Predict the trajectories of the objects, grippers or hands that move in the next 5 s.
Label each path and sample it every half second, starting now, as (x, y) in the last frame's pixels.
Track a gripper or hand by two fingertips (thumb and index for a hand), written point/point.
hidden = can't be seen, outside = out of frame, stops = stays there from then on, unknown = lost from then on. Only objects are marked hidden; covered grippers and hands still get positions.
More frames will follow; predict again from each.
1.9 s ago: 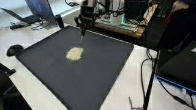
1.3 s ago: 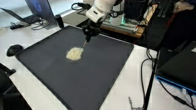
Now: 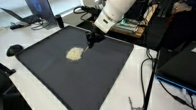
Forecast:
thin wooden stick: (87, 49) (81, 50) (75, 52) (69, 52) (65, 50) (62, 50) (64, 49) (69, 45) (76, 43) stops
operator's hand: outside outside outside (149, 5)/(147, 15) (148, 1)/(145, 7) outside outside outside outside outside outside
gripper: (88, 45)/(90, 45) (84, 49)/(86, 49) (74, 50)/(76, 50) (66, 49)/(68, 49) (62, 47)/(64, 47) (59, 47)/(61, 47) (60, 45)/(62, 44) (67, 40)/(69, 40) (74, 39)/(76, 39) stops

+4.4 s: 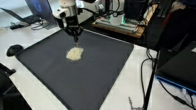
thin wooden stick: (77, 44) (76, 44) (76, 46) (75, 47) (75, 47) (75, 47) (75, 47) (76, 44) (76, 42) (78, 40) (83, 43)
gripper: (76, 40)/(77, 40) (75, 40)/(76, 40) (74, 42)/(76, 42) (74, 44)/(75, 44) (74, 44)/(75, 44) (74, 44)/(75, 44) (74, 43)/(75, 44) (73, 42)/(75, 42) (73, 37)/(74, 38) (79, 36)/(80, 36) (85, 37)/(87, 37)

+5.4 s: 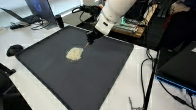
thin wooden stick: (87, 44) (87, 49) (88, 54) (81, 54) (72, 51) (70, 50) (67, 48) (64, 47) (61, 45) stops
operator's hand: outside outside (187, 2)/(182, 13) (166, 4)/(161, 12) (150, 1)/(148, 7) outside outside outside outside outside outside
gripper: (88, 42)/(90, 41) (91, 49)/(92, 48) (88, 52)/(90, 51) (79, 51)/(81, 50) (69, 48)/(71, 47) (66, 46)/(68, 46) (65, 45)/(67, 45) (61, 42)/(62, 42) (57, 41)/(58, 41) (57, 44)/(58, 43) (59, 45)/(60, 45)

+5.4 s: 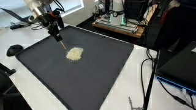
thin wooden stick: (62, 44) (65, 41) (68, 38) (70, 38) (72, 37) (74, 37) (75, 37) (78, 37) (84, 39) (90, 42) (94, 46)
gripper: (60, 40)/(61, 40) (63, 35)/(64, 35) (66, 34)/(67, 34) (68, 34)/(69, 33) (70, 32)/(71, 32) (73, 32)/(74, 32) (75, 32)/(77, 32) (78, 32)/(79, 33) (85, 35)/(86, 35) (93, 39)/(94, 39) (97, 43)/(98, 43)

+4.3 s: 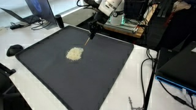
thin wooden stick: (88, 40) (92, 44) (95, 48) (96, 50) (96, 50) (94, 47) (90, 43) (86, 38) (79, 36) (73, 39) (69, 46)
gripper: (90, 37)/(91, 37) (96, 41)/(97, 41) (98, 46)/(99, 46) (100, 49)/(101, 49) (100, 49)/(101, 49) (99, 46)/(99, 46) (94, 41)/(96, 41) (87, 34)/(88, 34) (79, 31)/(80, 31) (70, 33)/(72, 33) (67, 41)/(68, 41)

